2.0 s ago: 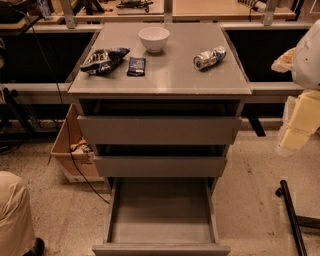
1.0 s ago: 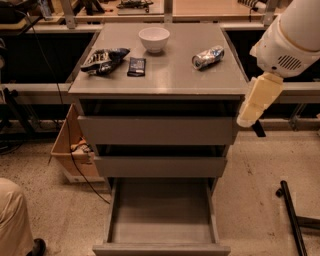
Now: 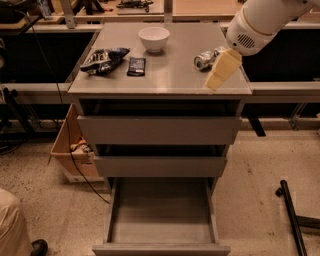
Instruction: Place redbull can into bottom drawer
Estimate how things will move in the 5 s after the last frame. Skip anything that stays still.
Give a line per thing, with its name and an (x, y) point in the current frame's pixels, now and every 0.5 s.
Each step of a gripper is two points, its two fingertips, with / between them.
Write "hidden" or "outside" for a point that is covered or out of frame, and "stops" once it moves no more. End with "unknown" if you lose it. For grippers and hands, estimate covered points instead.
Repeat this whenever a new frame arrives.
silver and blue Red Bull can: (210, 58) (209, 58) (209, 58) (209, 58) (209, 58) (209, 58) (209, 58) (208, 58) (206, 56) (199, 57) (191, 63)
robot gripper with yellow fingers: (210, 88)/(228, 38) (191, 80)/(216, 39) (181, 73)/(209, 40) (176, 67)/(204, 39) (171, 60)/(199, 39) (174, 61)/(201, 41) (176, 61)/(202, 43) (187, 61)/(209, 48) (193, 60)/(208, 54) (190, 64)/(204, 56) (187, 71)/(199, 61)

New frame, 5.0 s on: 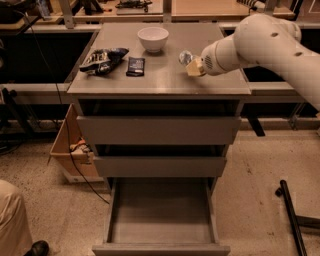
silver and blue Red Bull can: (191, 63) (185, 67) (183, 69) (185, 77) (188, 88) (192, 102) (196, 116) (198, 141) (197, 152) (195, 164) (192, 188)
robot gripper with yellow fingers: (187, 71)/(199, 61) (183, 75)/(194, 64) (182, 77)/(193, 66) (184, 85)/(195, 73) (189, 98)/(199, 84) (195, 113)/(205, 98) (201, 128)/(210, 111) (201, 151)/(210, 135) (201, 162)/(209, 147) (199, 174)/(207, 159) (196, 197)/(202, 182)

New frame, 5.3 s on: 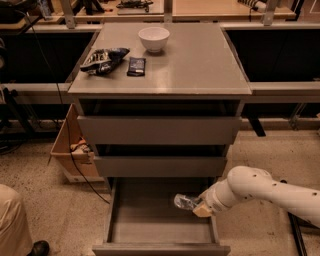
silver and blue Red Bull can: (190, 203) (184, 216) (181, 216) (177, 214) (173, 212) (169, 210) (166, 212) (166, 215) (165, 219) stops
robot gripper with yellow fingers: (194, 212)/(199, 198) (188, 223)/(194, 209) (185, 223)/(191, 210) (180, 222)/(187, 210) (176, 219)/(182, 209) (172, 217)/(178, 207) (169, 218)/(175, 209) (169, 225)/(178, 205) (170, 232)/(185, 202) (179, 230)/(195, 202) (193, 228)/(207, 200)

